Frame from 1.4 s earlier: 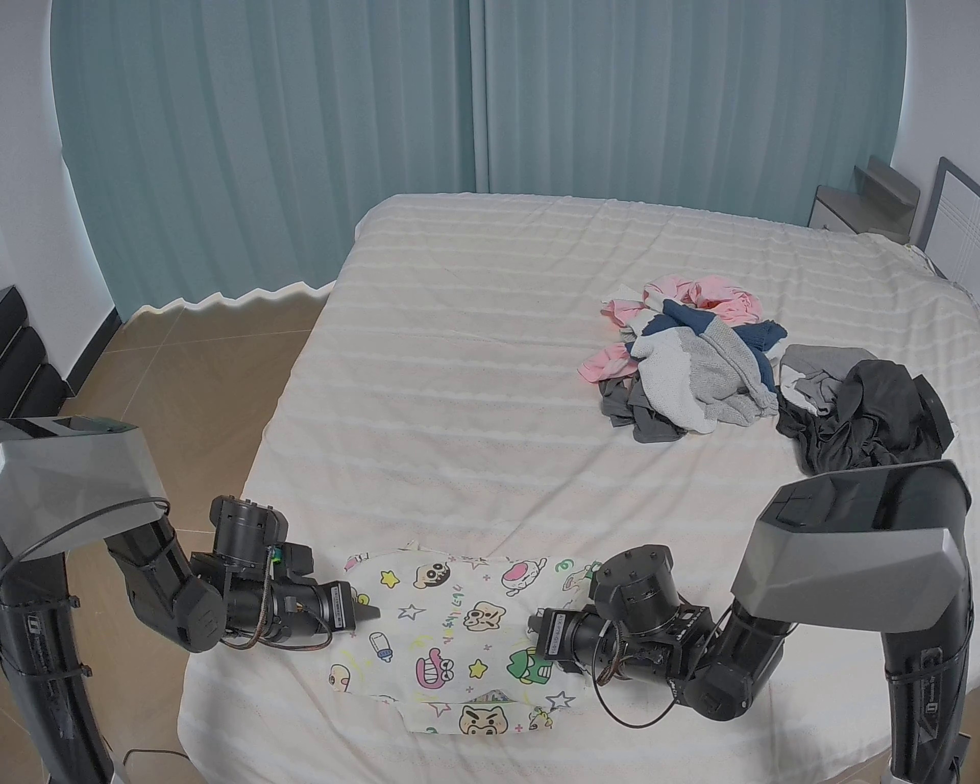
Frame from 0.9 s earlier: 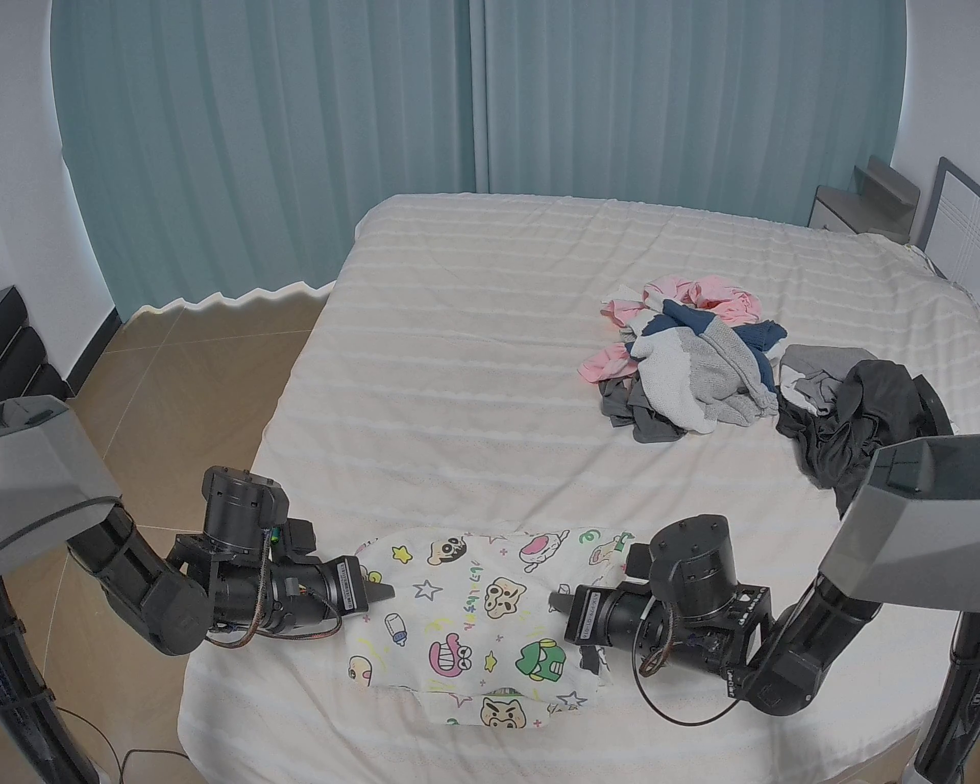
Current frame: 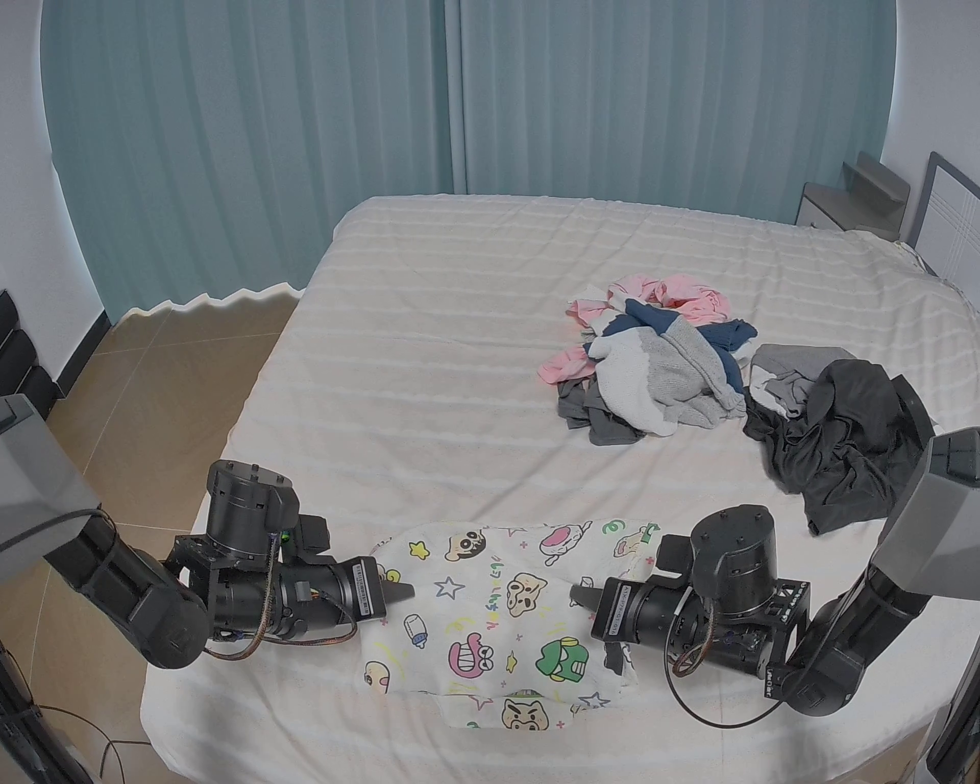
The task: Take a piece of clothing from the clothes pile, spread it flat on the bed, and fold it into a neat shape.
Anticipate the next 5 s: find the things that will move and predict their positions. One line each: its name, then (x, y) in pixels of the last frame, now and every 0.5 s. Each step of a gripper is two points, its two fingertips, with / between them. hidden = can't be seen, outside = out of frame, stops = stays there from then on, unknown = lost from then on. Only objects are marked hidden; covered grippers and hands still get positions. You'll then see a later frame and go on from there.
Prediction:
white cartoon-print shirt: (507, 620) (530, 625) (545, 631) (550, 647) (547, 669) (545, 677) stops
robot's left gripper: (401, 590)/(408, 588) (426, 603)/(433, 602) (443, 612)/(450, 611) (446, 626)/(453, 625) (447, 653)/(454, 652) (416, 657)/(475, 647) (369, 606)/(437, 587) (246, 526)/(310, 493) (91, 576)/(132, 555) (35, 647)/(84, 658) (20, 651)/(79, 664)
robot's right gripper: (573, 582)/(578, 583) (595, 582)/(599, 583) (609, 587)/(614, 588) (615, 605)/(619, 606) (615, 641)/(619, 641) (597, 646)/(642, 653) (659, 605)/(717, 620) (807, 540)/(856, 558) (920, 575)/(956, 589) (934, 637)/(977, 613) (920, 659)/(974, 619)

